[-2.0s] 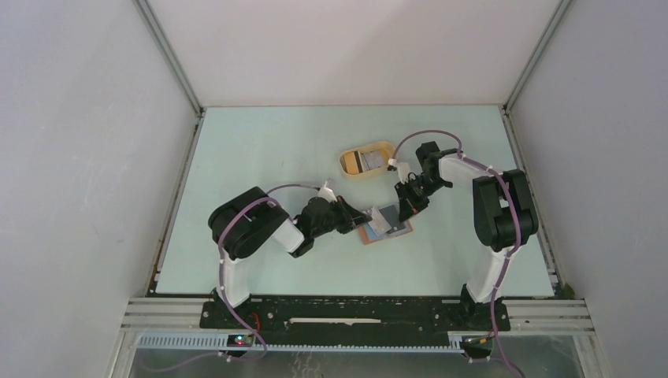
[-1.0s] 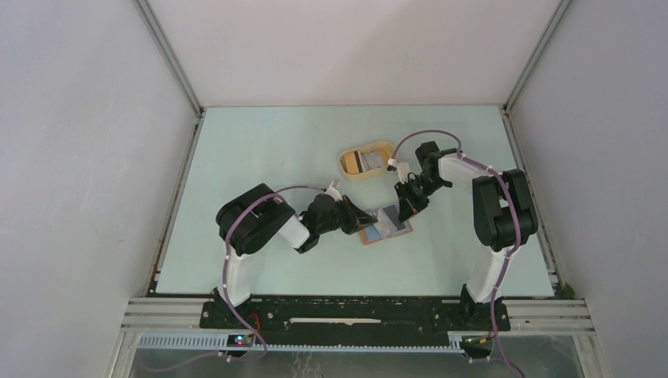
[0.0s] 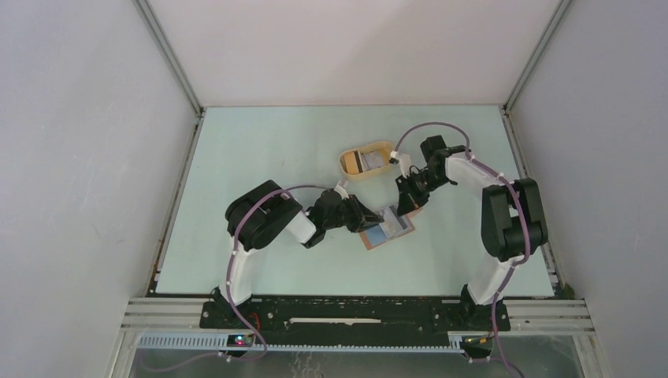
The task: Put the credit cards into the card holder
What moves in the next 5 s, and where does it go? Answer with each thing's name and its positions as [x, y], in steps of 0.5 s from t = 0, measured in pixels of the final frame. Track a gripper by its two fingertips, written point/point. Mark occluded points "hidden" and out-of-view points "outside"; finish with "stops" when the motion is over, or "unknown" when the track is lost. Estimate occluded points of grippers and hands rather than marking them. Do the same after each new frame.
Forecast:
robot's right gripper: [397, 215]/[397, 215] [378, 240]/[378, 240] [377, 236]/[377, 236] [379, 233]/[379, 233] [386, 227]/[386, 227] [393, 220]/[393, 220] [401, 211]/[401, 211] [402, 211]/[402, 211] [401, 211]/[401, 211] [401, 213]/[401, 212] [385, 223]/[385, 223]

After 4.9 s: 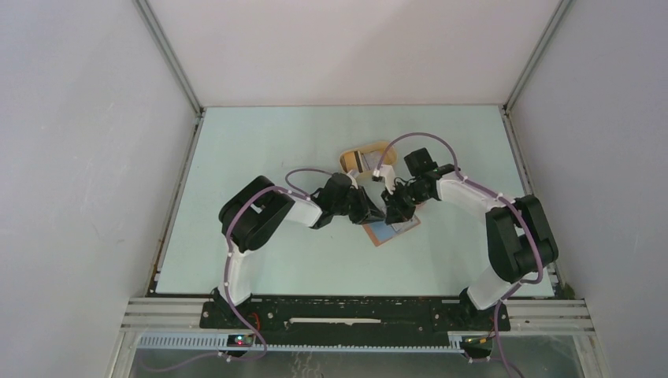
robot's left gripper: [384, 218]/[385, 217] [380, 219]/[381, 218] [379, 218]/[381, 218] [372, 202]/[374, 202] [310, 187]/[333, 184] [306, 216]/[325, 209] [342, 228]/[357, 222] [367, 224]/[375, 218] [371, 227]/[378, 221] [374, 227]/[380, 221] [379, 222]/[379, 222]
robot's right gripper: [386, 222]/[386, 222] [388, 229]/[388, 229] [395, 221]/[395, 221] [400, 208]/[401, 208] [392, 219]/[393, 218] [386, 228]/[387, 227] [387, 218]/[389, 216] [391, 214]/[393, 212] stops

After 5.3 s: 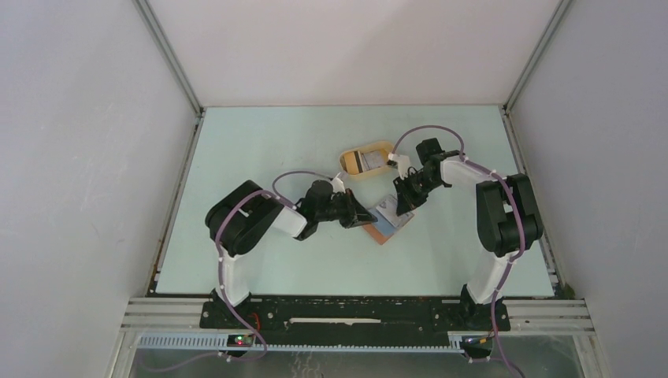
brown card holder with blue pockets: [387, 220] [382, 226] [380, 232] stops
white credit card: [394, 211] [388, 219] stops
robot's left gripper: [376, 219]/[376, 219] [372, 224]/[372, 224] [368, 230]/[368, 230] [367, 231]/[367, 231] [366, 231]/[366, 231] [365, 231]/[365, 231] [356, 234]/[360, 231] [330, 222]/[340, 220] [295, 185]/[319, 182] [287, 190]/[310, 184] [289, 191]/[312, 185]
robot's right gripper: [399, 213]/[400, 213] [392, 212]/[393, 211] [378, 225]/[391, 206] [376, 230]/[388, 209] [379, 228]/[391, 207] [385, 217]/[399, 200] [379, 142]/[393, 129] [363, 153]/[373, 153] [358, 153]/[367, 155] [354, 157]/[362, 159] [353, 160]/[358, 163]

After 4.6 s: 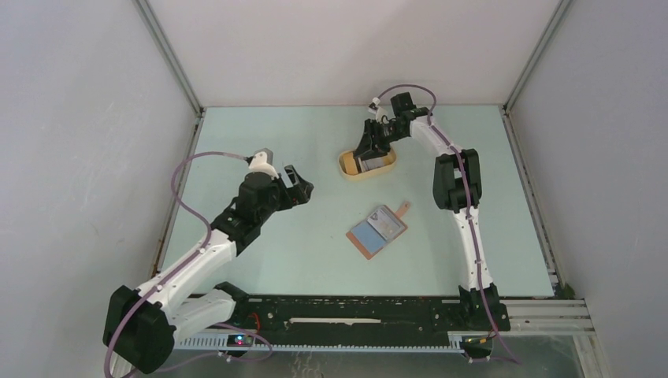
black credit card: [358, 162] [354, 164] [353, 163] [354, 163] [354, 163] [356, 161] [357, 160] [361, 158] [373, 151] [383, 186] [386, 219]
robot's left gripper: [287, 191]/[310, 185] [289, 190]/[312, 184] [293, 191]/[315, 185] [295, 192]/[317, 186] [295, 192]/[317, 185] [295, 192]/[317, 185] [296, 192]/[317, 186] [296, 192]/[318, 186] [303, 196]/[323, 190] [334, 211]/[342, 207] [360, 239]/[362, 238]
robot's right gripper: [354, 157]/[360, 159] [352, 161]/[357, 164] [350, 159]/[353, 163] [347, 161]/[351, 166] [343, 162]/[349, 167] [351, 157]/[355, 162] [357, 158]/[360, 161] [365, 158]/[365, 158] [378, 151]/[378, 151] [388, 183]/[388, 183] [391, 221]/[391, 221]

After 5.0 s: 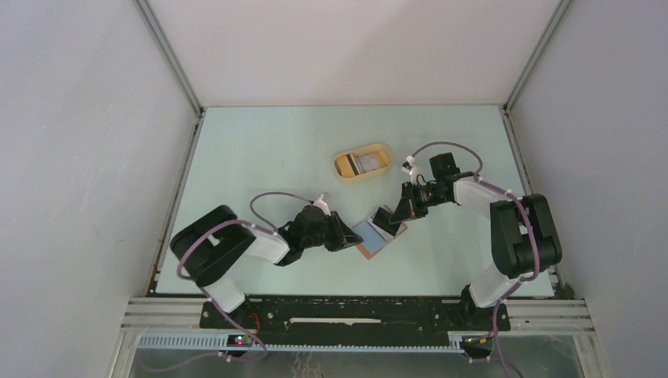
robot's left gripper: [360, 240]/[362, 239] [363, 244]/[363, 244] [362, 245]/[362, 245] [363, 245]/[363, 245] [363, 245]/[363, 245] [364, 245]/[364, 245] [365, 245]/[365, 245] [366, 245]/[366, 245] [366, 245]/[366, 245] [365, 244]/[365, 244] [360, 224]/[361, 223]
robot's right gripper: [391, 221]/[391, 221] [389, 223]/[389, 223] [386, 226]/[386, 226] [381, 229]/[381, 229] stops

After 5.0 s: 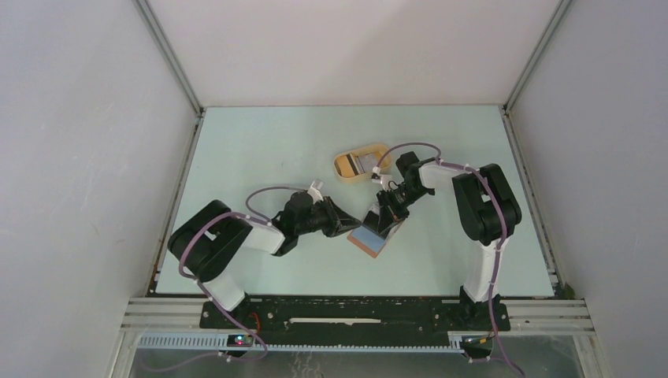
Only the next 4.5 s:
robot's left gripper: [360, 223]/[360, 222] [371, 198]/[372, 198] [377, 203]/[377, 203] [379, 212]/[379, 212] [378, 214]/[378, 214] [375, 216]/[375, 216] stops
robot's right gripper: [379, 232]/[379, 232] [378, 232]/[378, 232] [378, 232]/[378, 232] [378, 233]/[378, 233] [376, 233]/[379, 233] [379, 227]/[383, 226] [384, 220]/[387, 219] [384, 223]/[384, 223] [383, 227]/[384, 227] [381, 223]/[384, 221]

